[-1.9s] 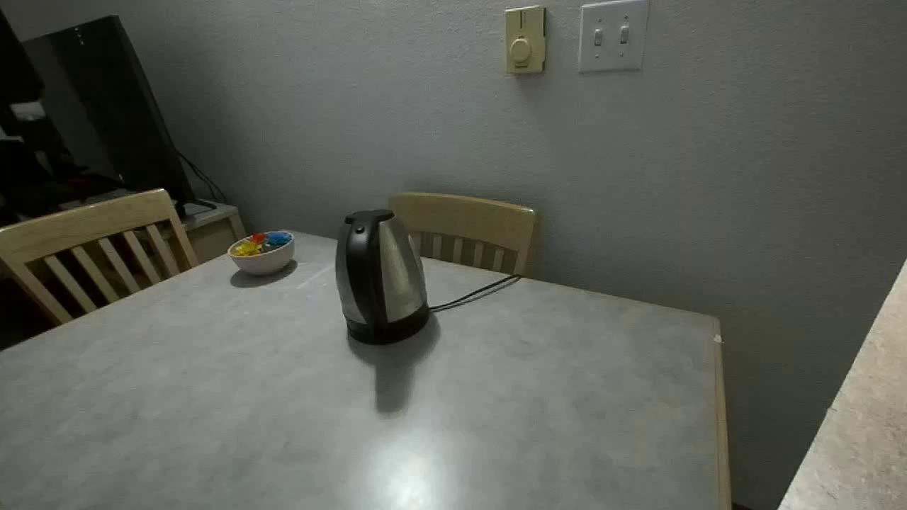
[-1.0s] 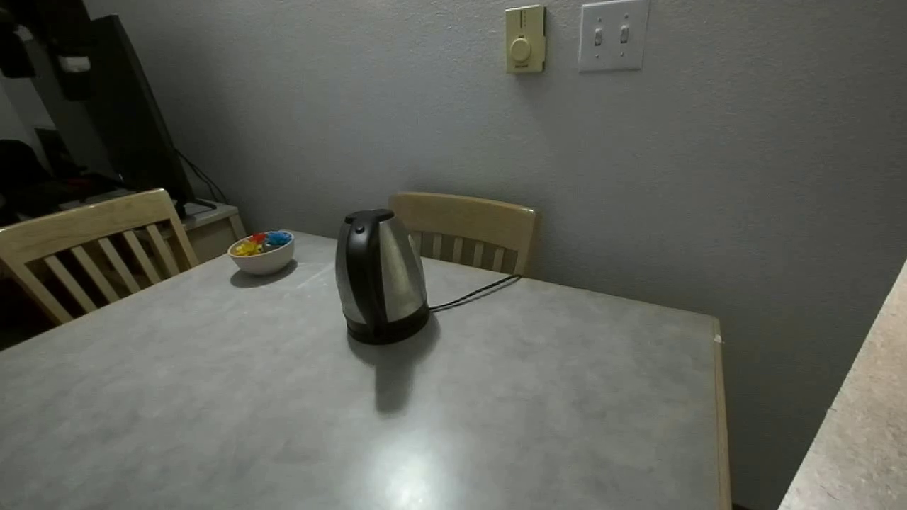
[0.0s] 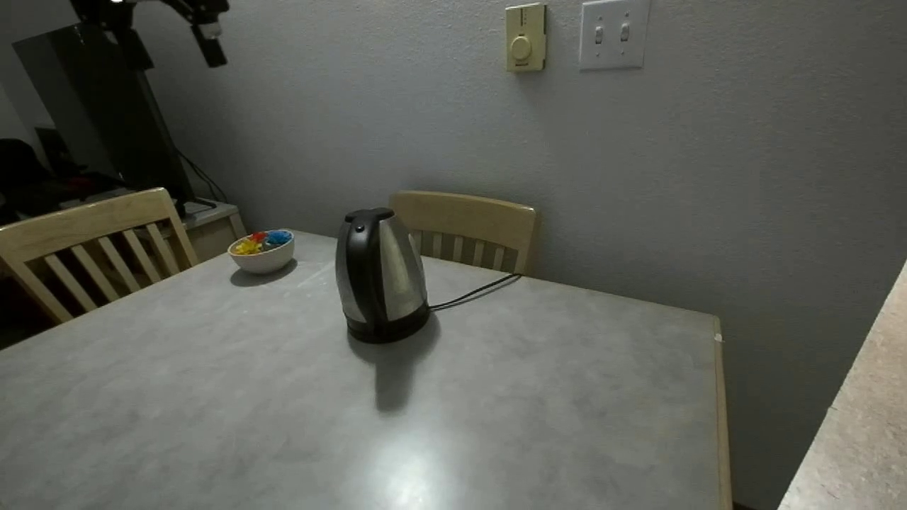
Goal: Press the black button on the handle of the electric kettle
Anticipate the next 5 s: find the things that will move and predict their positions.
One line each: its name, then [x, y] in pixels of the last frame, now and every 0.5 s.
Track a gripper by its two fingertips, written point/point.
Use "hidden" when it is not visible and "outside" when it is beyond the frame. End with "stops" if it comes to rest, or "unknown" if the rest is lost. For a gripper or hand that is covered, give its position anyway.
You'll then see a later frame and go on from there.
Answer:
gripper: [218, 65]/[149, 69] [300, 102]/[261, 103] [305, 123]/[300, 123] [318, 156]/[317, 156] [317, 180]/[317, 180] [326, 165]/[325, 165] [336, 176]/[336, 176] [327, 181]/[327, 181] [329, 180]/[328, 180] [337, 171]/[336, 171] [365, 179]/[364, 179]

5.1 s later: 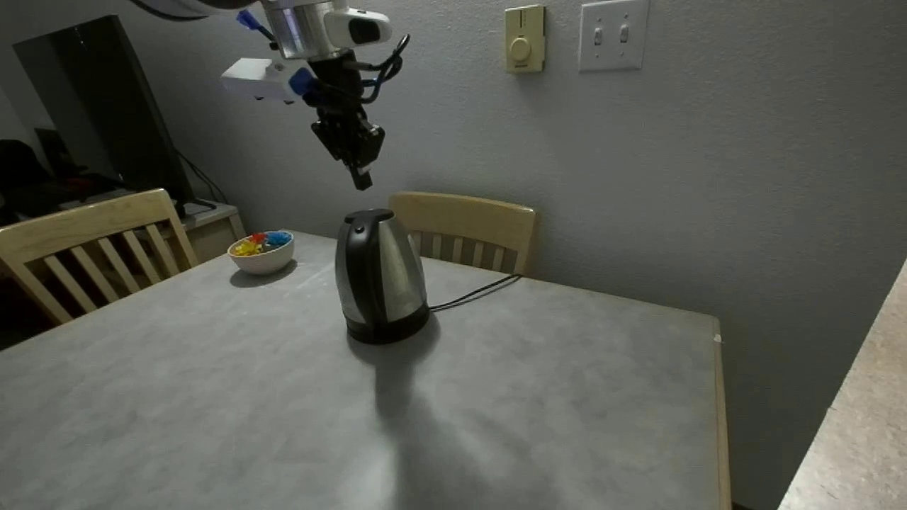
black kettle lid: [370, 215] [370, 215] [370, 215] [367, 207] [364, 195] stops
gripper: [366, 187]/[366, 187] [367, 205]/[367, 205] [366, 198]/[365, 198] [356, 233]/[356, 233] [357, 233]/[357, 233] [358, 226]/[358, 226] [366, 208]/[365, 208] [368, 203]/[368, 203] [368, 203]/[368, 203] [371, 196]/[370, 196] [380, 183]/[365, 177]

